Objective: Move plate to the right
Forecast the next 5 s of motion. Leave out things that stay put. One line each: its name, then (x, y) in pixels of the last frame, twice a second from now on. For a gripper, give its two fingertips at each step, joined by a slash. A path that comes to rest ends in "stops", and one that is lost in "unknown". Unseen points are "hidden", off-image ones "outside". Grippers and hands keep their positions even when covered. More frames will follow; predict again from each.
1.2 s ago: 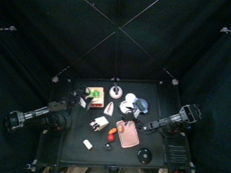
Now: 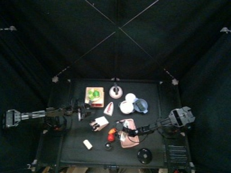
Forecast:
pink cutting board: (128, 134) (128, 134) (128, 134) (128, 134) (128, 134) (128, 134) (128, 134) (129, 133) (130, 134) (133, 133) (137, 132)
toy potato: hidden hidden hidden hidden (121, 129) (121, 129) (121, 129) (122, 128) (122, 129) (126, 129) (130, 127)
robot's right gripper: (114, 134)/(116, 126) (110, 136)/(113, 128) (110, 131)/(115, 125) (119, 126)/(126, 122) (129, 128)/(135, 124) (130, 129)/(137, 125) (131, 129)/(137, 126) (133, 129)/(136, 127) (133, 129)/(136, 127) (137, 128)/(140, 127) (141, 128)/(144, 128)

